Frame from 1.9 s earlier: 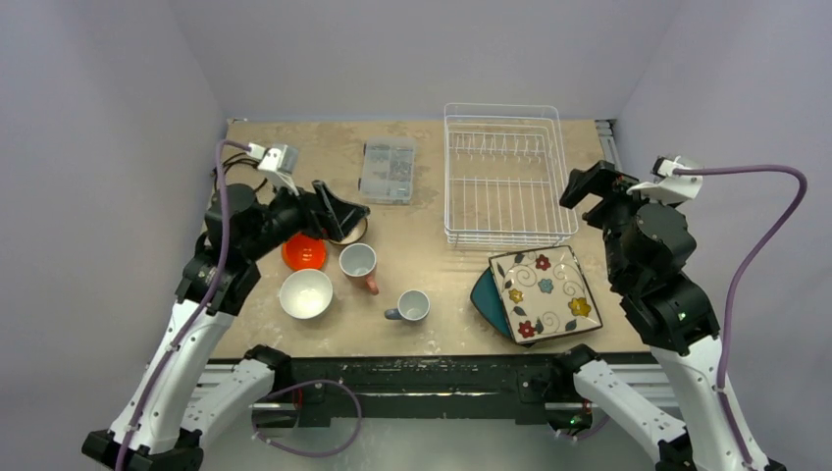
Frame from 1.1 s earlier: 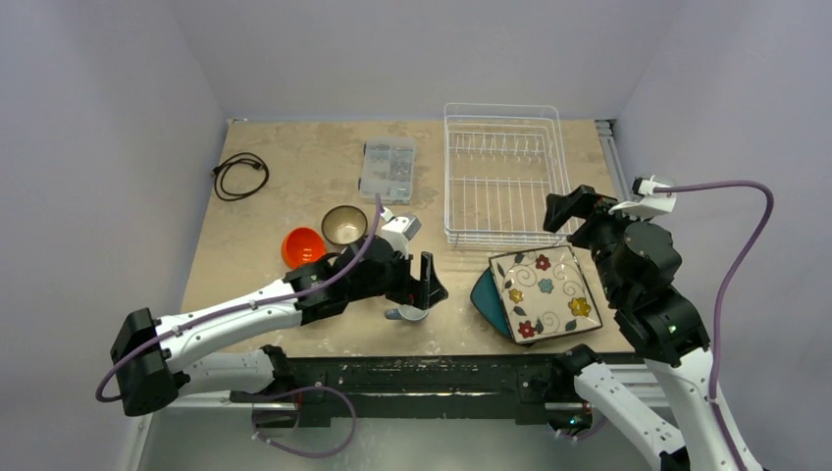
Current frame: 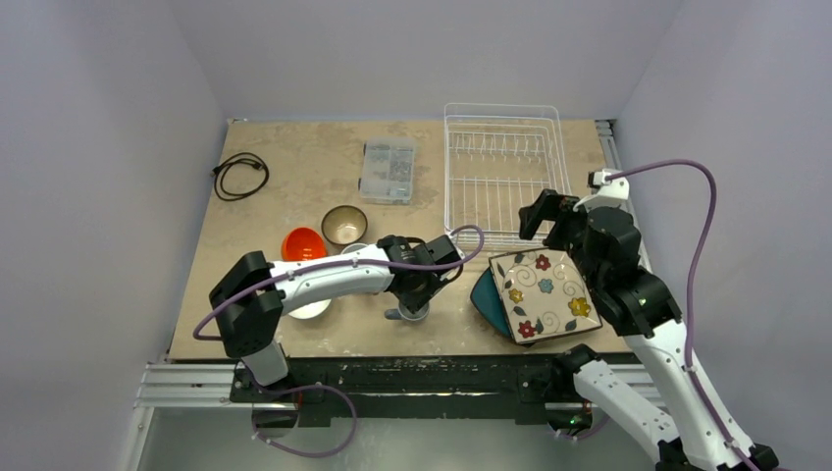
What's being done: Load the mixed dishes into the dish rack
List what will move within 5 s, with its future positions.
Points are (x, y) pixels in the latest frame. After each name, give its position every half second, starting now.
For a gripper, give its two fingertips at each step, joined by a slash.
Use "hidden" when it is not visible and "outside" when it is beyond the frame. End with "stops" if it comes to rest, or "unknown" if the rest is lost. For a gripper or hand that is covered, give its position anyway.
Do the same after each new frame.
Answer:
gray-blue patterned mug: (411, 307) (409, 277) (399, 232) (405, 230) (414, 234) (419, 234) (420, 230) (446, 209) (490, 186) hidden hidden
left gripper: (428, 297)/(415, 310) (402, 266)/(394, 278) (382, 225)/(375, 237) (383, 224)/(378, 235) (391, 225)/(388, 237) (397, 222)/(394, 235) (398, 219)/(395, 234) (389, 206)/(380, 228) (368, 192)/(350, 223) (376, 194)/(359, 226) (379, 194)/(362, 225)
right gripper: (520, 237)/(545, 245) (515, 238)/(540, 245) (465, 245)/(493, 262) (417, 261)/(471, 230) (411, 270)/(476, 215) (414, 268)/(471, 225) (414, 254)/(446, 240) (443, 232)/(458, 226) (480, 198)/(490, 193) (459, 173)/(470, 169) (453, 145)/(463, 143)

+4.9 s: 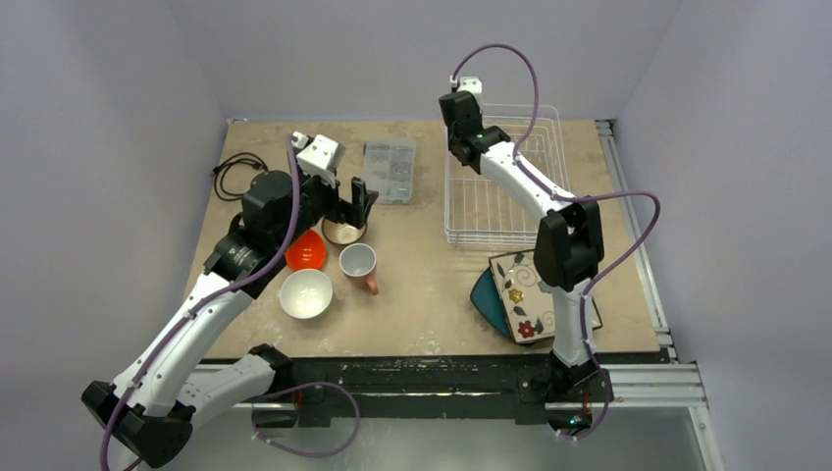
left gripper: (378, 194)/(361, 225) (380, 194)/(363, 225) (381, 194)/(365, 225) (382, 194)/(366, 225) (383, 194)/(367, 225) (384, 195)/(368, 225) (389, 197)/(371, 225) (430, 230)/(406, 250) (476, 268)/(453, 284) (510, 287)/(497, 304) (519, 296)/(510, 312)
right gripper: (452, 146)/(463, 143) (455, 140)/(465, 138) (455, 137)/(465, 136) (454, 139)/(465, 137) (454, 139)/(469, 140) (464, 136)/(480, 139) (493, 187)/(505, 204) (523, 208)/(531, 236) (535, 222)/(540, 249) (549, 230)/(550, 255) (557, 233)/(556, 258)

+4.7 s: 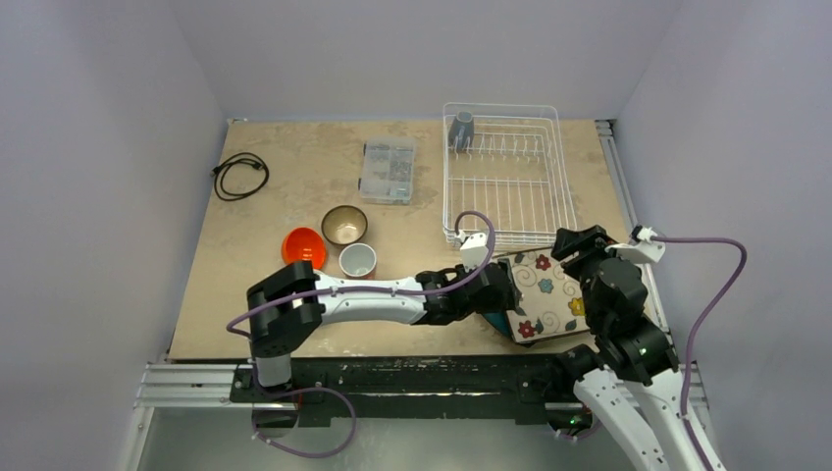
square floral plate: (545, 294) (545, 294) (545, 294) (540, 295) (535, 296) (529, 297) (533, 297) (537, 297) (537, 298) (514, 303) (508, 304)
square teal plate: (517, 299) (517, 299) (517, 299) (517, 299) (517, 299) (517, 299) (517, 299) (517, 299) (515, 298) (504, 289) (505, 287)
left gripper: (521, 294)/(512, 311) (518, 297)/(509, 314) (514, 300)/(505, 317) (511, 302)/(503, 319) (509, 303)/(500, 320) (506, 304)/(498, 321) (504, 301)/(497, 317) (503, 298)/(497, 313) (499, 295)/(494, 309) (482, 292)/(477, 301) (473, 292)/(468, 300)
right gripper: (556, 233)/(555, 258) (558, 233)/(557, 259) (560, 233)/(559, 260) (560, 233)/(559, 260) (559, 233)/(558, 260) (559, 233)/(558, 260) (559, 233)/(557, 260) (558, 233)/(557, 260) (557, 233)/(556, 260) (554, 234)/(553, 260) (539, 239)/(542, 264)

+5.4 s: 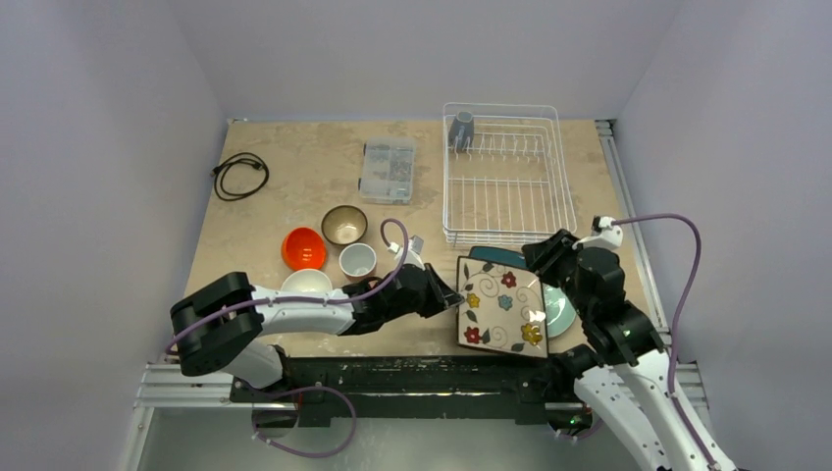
square floral plate: (502, 307) (507, 308) (511, 308) (514, 308) (514, 308) (513, 309) (509, 312) (502, 316) (504, 320) (512, 323) (512, 324)
left gripper: (464, 298)/(460, 304) (471, 298)/(464, 306) (477, 298)/(469, 307) (481, 303)/(472, 311) (484, 311)/(474, 318) (484, 312)/(474, 318) (481, 312)/(471, 318) (476, 305)/(467, 312) (477, 305)/(468, 312) (486, 308)/(470, 315) (489, 315)/(465, 323)
right gripper: (523, 248)/(532, 271) (513, 262)/(524, 283) (503, 275)/(516, 295) (498, 281)/(512, 301) (501, 278)/(516, 298) (508, 270)/(522, 289) (510, 260)/(522, 280) (502, 261)/(514, 279) (494, 270)/(507, 288) (492, 278)/(505, 294) (490, 280)/(503, 295)

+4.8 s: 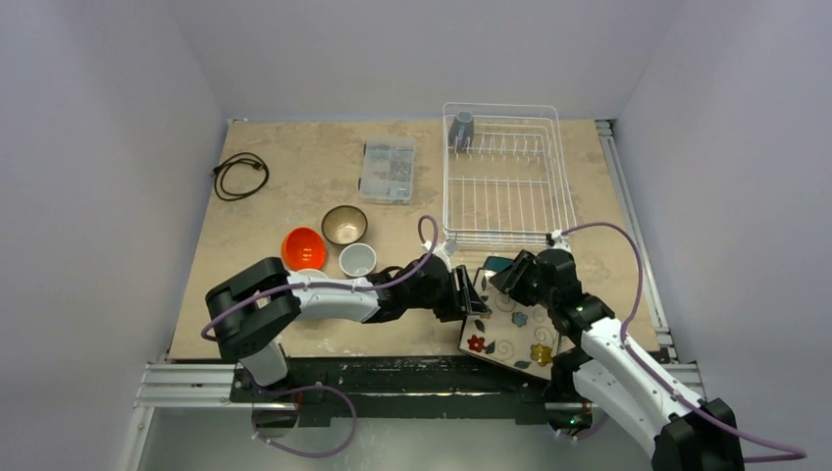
square floral plate: (512, 324) (512, 324) (512, 324) (514, 324) (517, 322) (517, 316) (517, 310) (507, 299) (498, 298) (479, 300) (438, 213)
square teal plate: (515, 298) (515, 298) (515, 298) (519, 299) (522, 299) (526, 301) stops
left gripper: (490, 311)/(467, 319) (486, 324)/(462, 332) (490, 338)/(463, 346) (491, 343)/(468, 350) (491, 341)/(476, 348) (495, 334)/(482, 340) (494, 327)/(482, 331) (488, 316)/(476, 320) (475, 314)/(465, 319) (442, 315)/(435, 320) (400, 235)/(394, 241)
right gripper: (490, 280)/(503, 295) (489, 280)/(503, 295) (489, 280)/(503, 295) (491, 280)/(504, 295) (492, 279)/(505, 294) (498, 266)/(510, 283) (504, 255)/(515, 274) (504, 249)/(516, 269) (504, 245)/(516, 265) (503, 240)/(517, 261) (501, 221)/(516, 247)

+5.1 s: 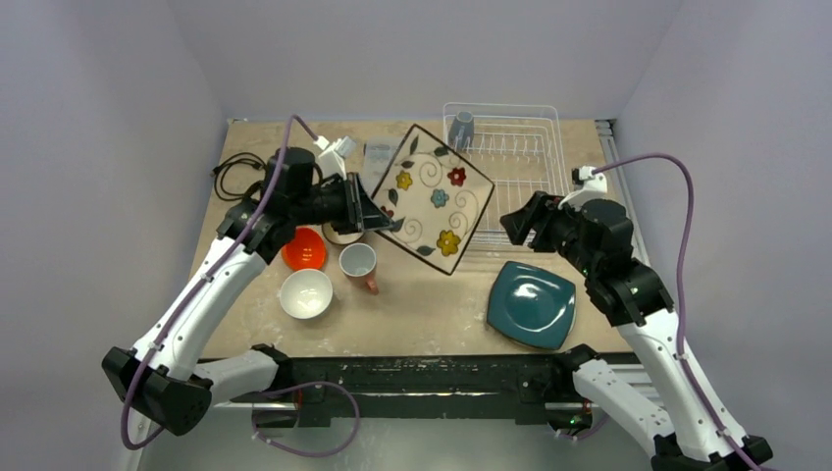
square floral plate: (432, 199) (438, 176) (438, 185) (445, 190) (453, 195) (458, 199) (464, 209) (524, 182) (547, 146) (570, 131) (566, 132)
left gripper: (394, 223)/(387, 228) (401, 203)/(394, 209) (398, 211)/(390, 215) (404, 214)/(397, 218) (411, 219)/(403, 223) (415, 222)/(405, 225) (410, 207)/(396, 215) (386, 203)/(365, 213) (387, 206)/(367, 215) (391, 208)/(371, 215) (394, 210)/(373, 216)
right gripper: (501, 219)/(516, 245) (470, 237)/(492, 258) (475, 233)/(499, 258) (466, 226)/(485, 246) (459, 221)/(474, 235) (460, 221)/(473, 233) (466, 226)/(478, 236) (519, 200)/(527, 213) (543, 170)/(542, 186) (563, 158)/(558, 173) (561, 157)/(555, 171)

